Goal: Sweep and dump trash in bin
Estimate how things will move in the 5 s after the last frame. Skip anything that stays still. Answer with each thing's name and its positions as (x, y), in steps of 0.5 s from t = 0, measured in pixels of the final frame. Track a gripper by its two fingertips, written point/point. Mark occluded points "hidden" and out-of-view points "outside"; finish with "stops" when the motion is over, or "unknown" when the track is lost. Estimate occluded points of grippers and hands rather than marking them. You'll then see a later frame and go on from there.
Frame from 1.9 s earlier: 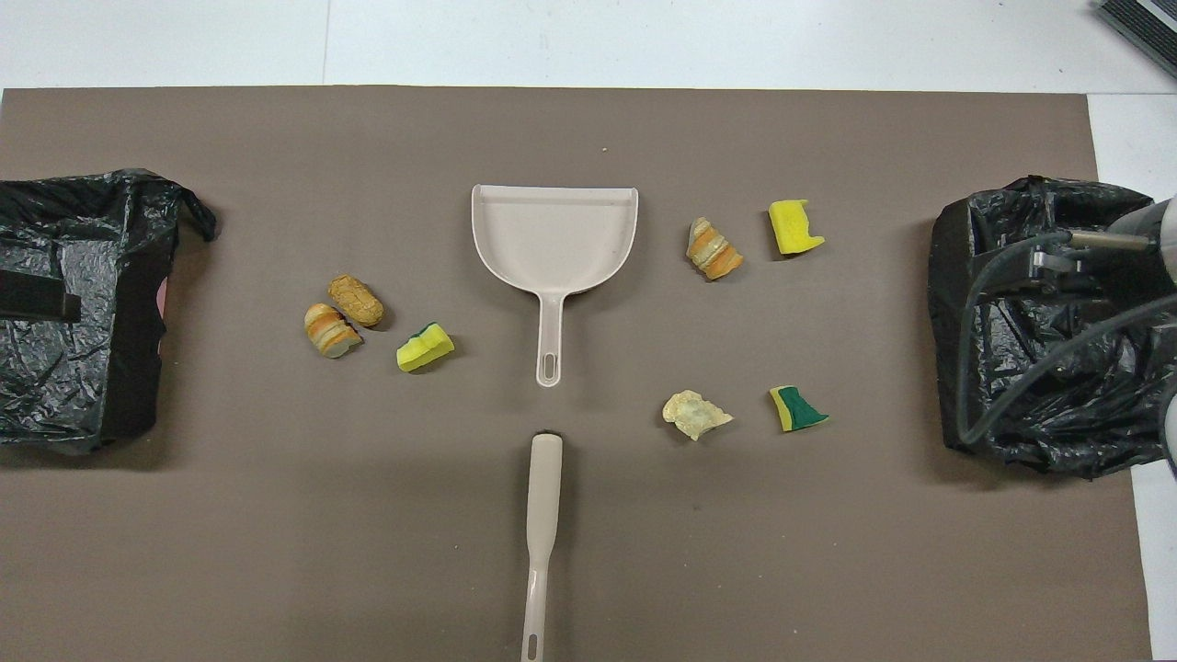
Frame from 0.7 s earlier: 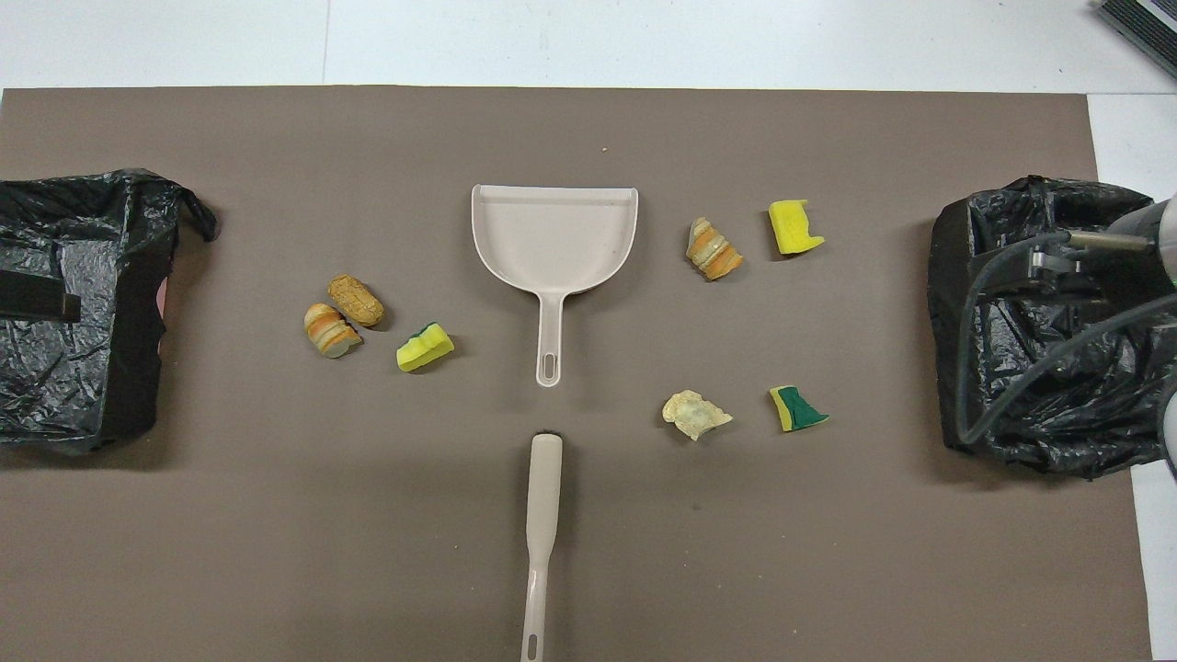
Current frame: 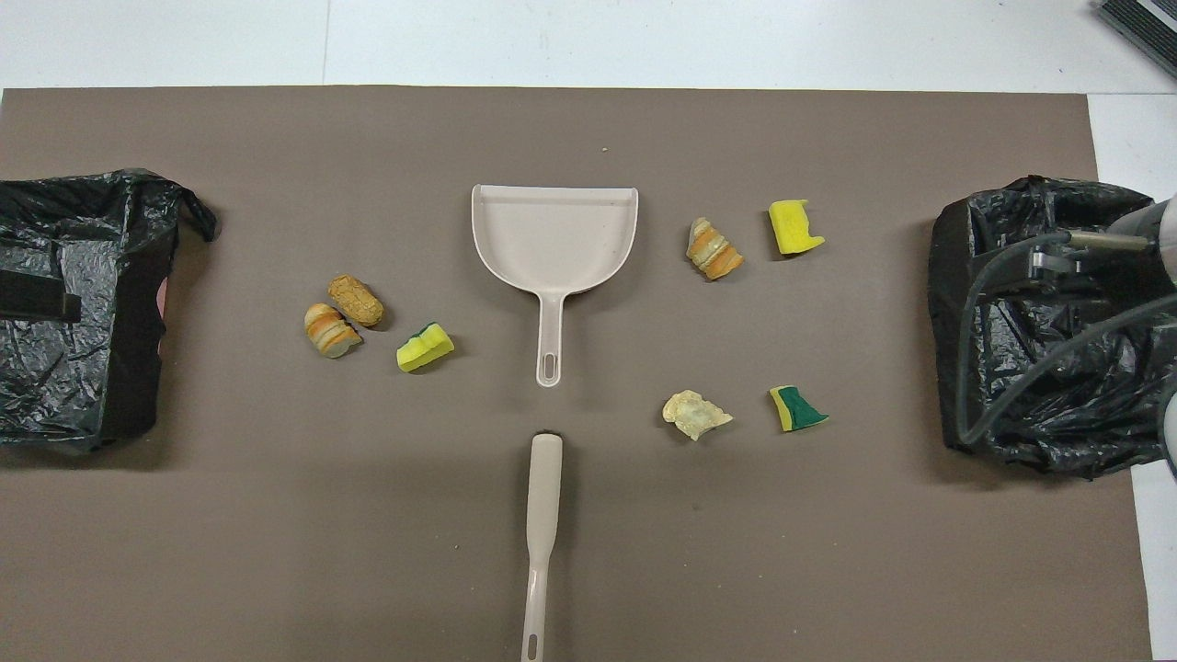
robot's right gripper: (1075, 309)/(970, 294) (1075, 309)/(970, 294) (1075, 309)/(970, 294) (1075, 309)/(970, 294) (1082, 309)/(978, 293) (1069, 307)/(965, 291) (977, 272)/(883, 255) (871, 234)/(785, 219) (765, 228)/(687, 214) (645, 261)/(572, 251) (600, 285)/(530, 281)

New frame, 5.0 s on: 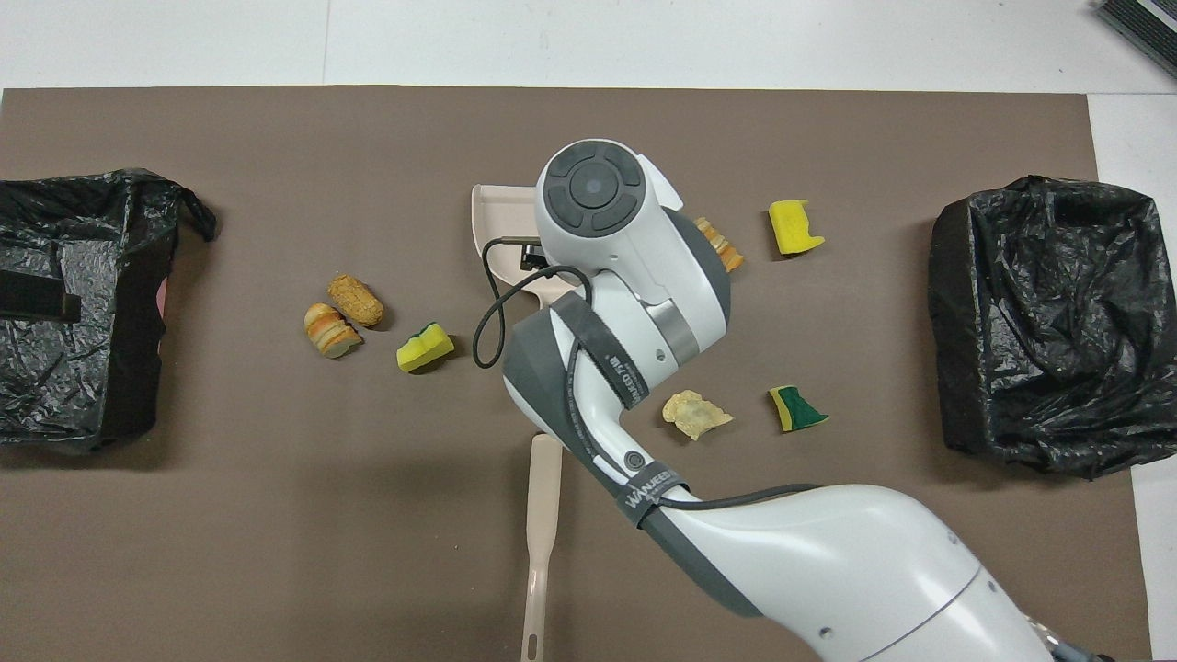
beige dustpan: (554, 252) (554, 252) (554, 252) (554, 251) (551, 244) (552, 231) (556, 217) (554, 220) (569, 232) (576, 240) (580, 267)
robot's left gripper: (64, 308)/outside (64, 308)/outside (110, 310)/outside (115, 312)/(2, 310) (123, 321)/(13, 319) (204, 354)/(102, 345) (369, 414)/(278, 402) (483, 515)/(400, 501) (544, 570)/(470, 557) (557, 576)/(486, 567) (567, 603)/(500, 593)
robot's right gripper: (601, 284)/(531, 280) (580, 304)/(512, 303) (579, 316)/(514, 316) (563, 320)/(534, 320) (561, 320)/(538, 321) (569, 301)/(546, 304) (605, 272)/(585, 282) (614, 265)/(596, 280) (643, 256)/(631, 275) (656, 252)/(651, 274) (658, 263)/(657, 286)

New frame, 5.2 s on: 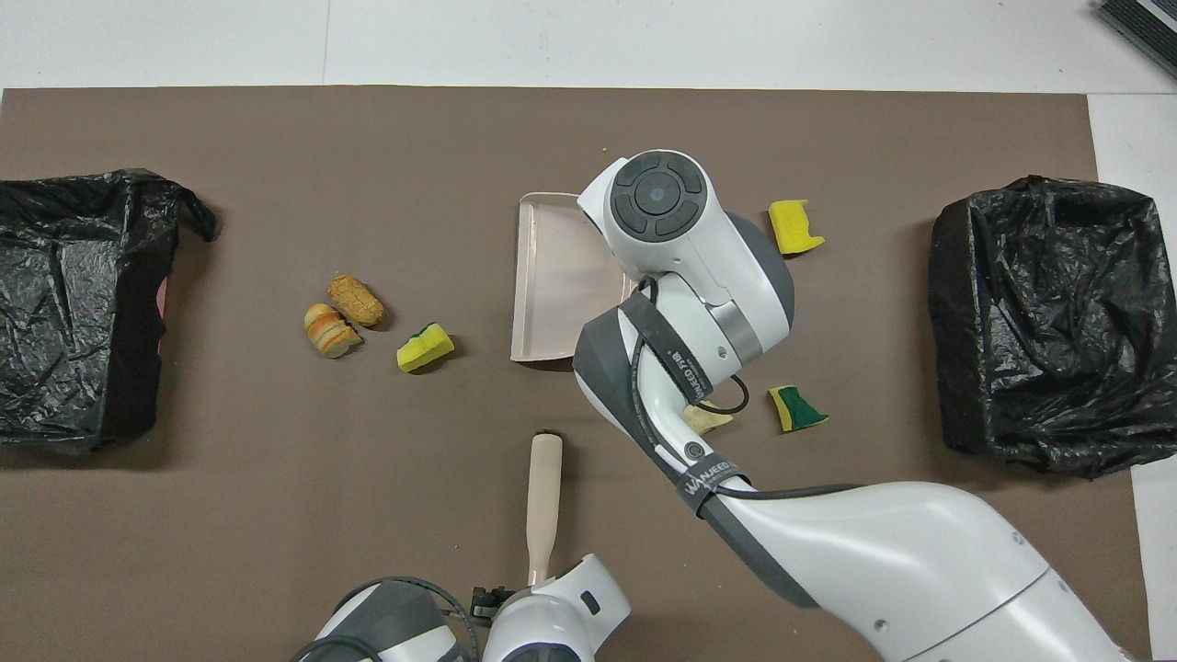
beige dustpan: (581, 279) (574, 289) (558, 304) (544, 311) (533, 314) (527, 316) (526, 316) (526, 316) (526, 316) (533, 304) (555, 288)
beige hand brush: (541, 537) (540, 536) (458, 506) (311, 430) (232, 349) (277, 340) (386, 358) (443, 365) (412, 356) (386, 393) (437, 441)
golden brown bread roll: (357, 300) (357, 300) (357, 300) (357, 300) (357, 300) (357, 300) (437, 307) (495, 311) (503, 311) (510, 298) (535, 283)
striped croissant piece: (331, 331) (331, 331) (331, 331) (331, 331) (331, 331) (340, 335) (425, 351) (476, 361) (492, 362) (506, 350) (529, 335)
yellow and green sponge piece: (425, 348) (425, 348) (425, 348) (425, 348) (425, 348) (425, 348) (492, 344) (537, 339) (539, 338) (547, 326) (572, 311)
robot's left gripper: (560, 603)/(508, 595) (540, 597)/(521, 594) (464, 574)/(443, 573) (284, 479)/(261, 484) (218, 384)/(196, 384) (289, 396)/(268, 396) (399, 415)/(380, 417) (466, 413)/(446, 414) (400, 412)/(378, 414) (409, 467)/(385, 470) (483, 535)/(461, 538)
robot's right gripper: (656, 267)/(656, 289) (647, 270)/(648, 292) (634, 281)/(635, 304) (616, 290)/(618, 312) (605, 294)/(606, 316) (602, 298)/(603, 320) (602, 299)/(602, 321) (602, 299)/(602, 321) (602, 299)/(603, 321) (616, 284)/(616, 306) (671, 271)/(670, 295)

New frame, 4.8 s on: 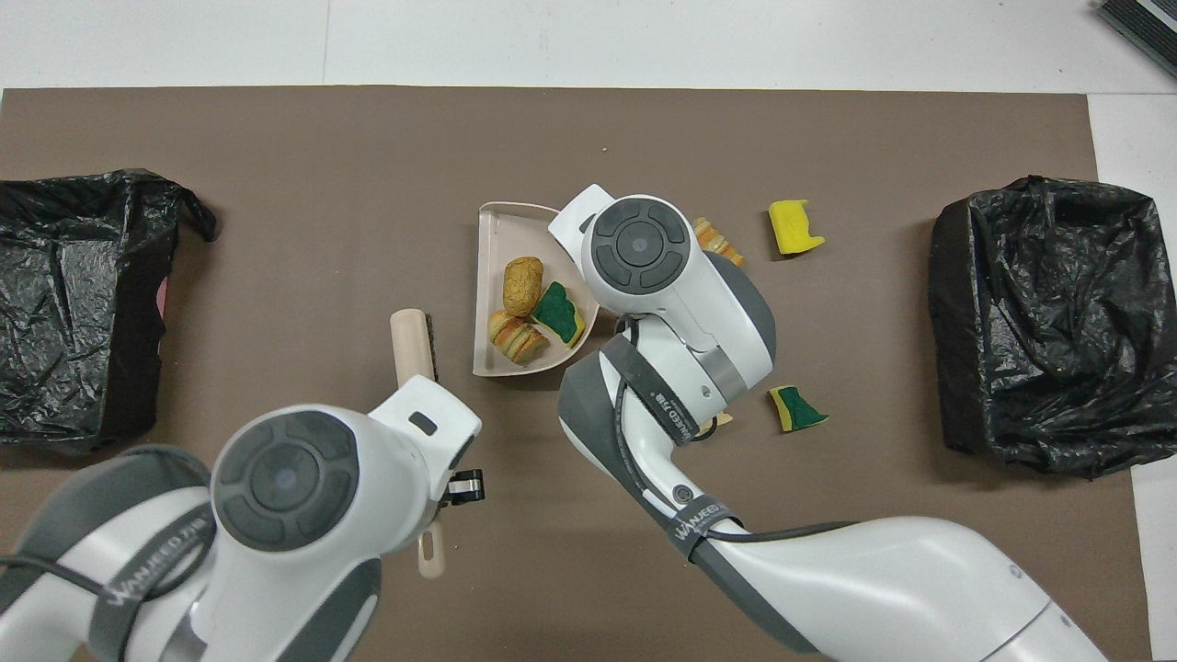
beige dustpan: (542, 291) (577, 284) (751, 263) (906, 268) (1070, 305) (1131, 311) (1142, 287) (1138, 277) (1130, 272) stops
beige hand brush: (421, 428) (465, 464) (498, 494) (509, 510) stops
golden brown bread roll: (522, 285) (558, 279) (732, 263) (882, 270) (1049, 308) (1111, 315) (1025, 295) (1000, 291) stops
striped croissant piece: (517, 336) (550, 332) (714, 320) (864, 330) (1031, 367) (1092, 372) (1025, 355) (1006, 355) stops
yellow and green sponge piece: (559, 313) (595, 308) (765, 296) (918, 302) (1090, 339) (1153, 344) (1132, 319) hidden hidden hidden hidden
robot's left gripper: (461, 520)/(438, 524) (511, 555)/(490, 557) (513, 552)/(493, 554) (523, 545)/(470, 551) (472, 461)/(399, 472) (322, 390)/(241, 391) (219, 329)/(124, 327) (156, 312)/(50, 311) (146, 312)/(37, 307) (137, 315)/(27, 311) (135, 315)/(25, 312)
robot's right gripper: (642, 273)/(641, 296) (744, 269)/(742, 294) (894, 260)/(890, 287) (1067, 268)/(1066, 294) outside outside outside outside outside outside outside

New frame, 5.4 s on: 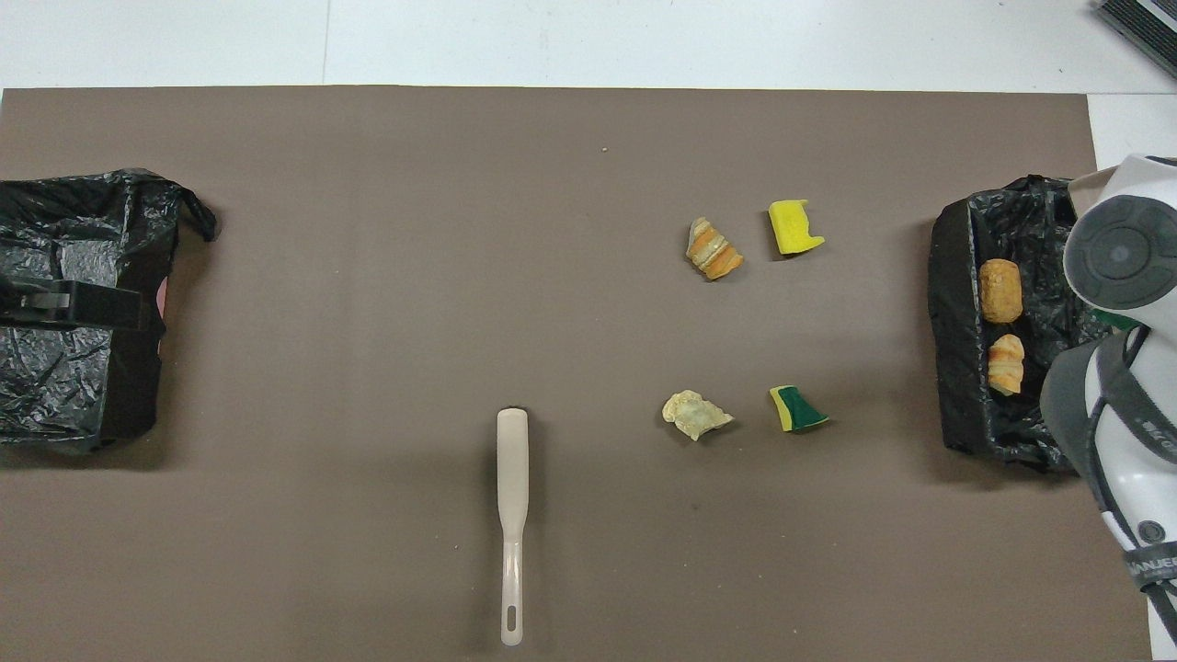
beige dustpan: (1129, 269) (1135, 265) (1143, 250) (1139, 232) (1087, 213) (1023, 190) (990, 170) (895, 132) (774, 136) (649, 150) (561, 195)
yellow and green sponge piece: (1115, 313) (1064, 323) (1052, 326) (1052, 326) (1052, 326) (1052, 326) (1052, 326) hidden hidden (1052, 326) (1052, 326)
robot's left gripper: (135, 315)/(25, 312) (135, 317)/(26, 313) (104, 315)/outside (96, 315)/outside (85, 314)/outside stops
robot's right gripper: outside outside outside outside outside/(1170, 248) (1139, 217)/(1120, 245) (1079, 217)/(1055, 239) (933, 230)/(904, 241) (768, 228)/(742, 232) (648, 229)/(624, 230) (574, 262)/(551, 262)

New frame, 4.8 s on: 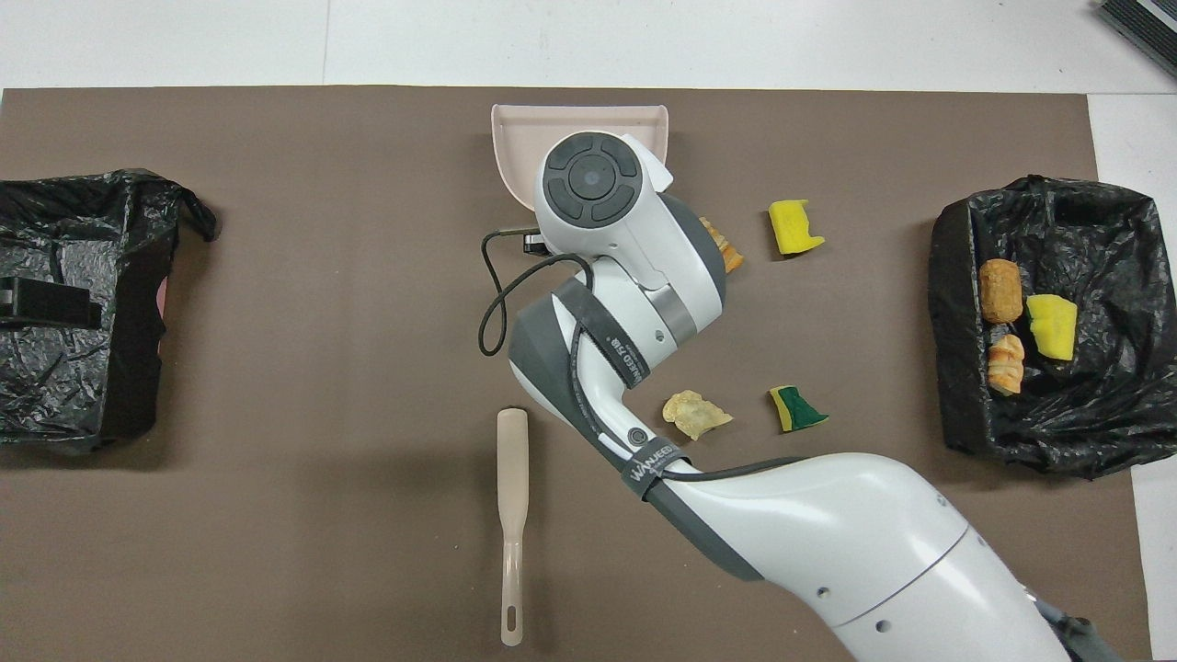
beige dustpan: (579, 177) (528, 226) (508, 243) stops
robot's left gripper: (85, 314)/outside (85, 314)/outside (85, 314)/outside (85, 314)/outside (85, 314)/outside (85, 314)/outside (122, 309)/(11, 308) (327, 256)/(236, 254) (509, 290)/(435, 290) (528, 322)/(461, 319) (527, 322)/(463, 315)
robot's right gripper: (592, 250)/(569, 251) (534, 299)/(512, 299) (515, 315)/(492, 314) (523, 304)/(491, 303) (552, 262)/(501, 257) (708, 203)/(630, 179) (795, 215)/(710, 183) (862, 211)/(775, 176) (874, 211)/(788, 177) (922, 205)/(837, 170) (964, 227)/(873, 195)

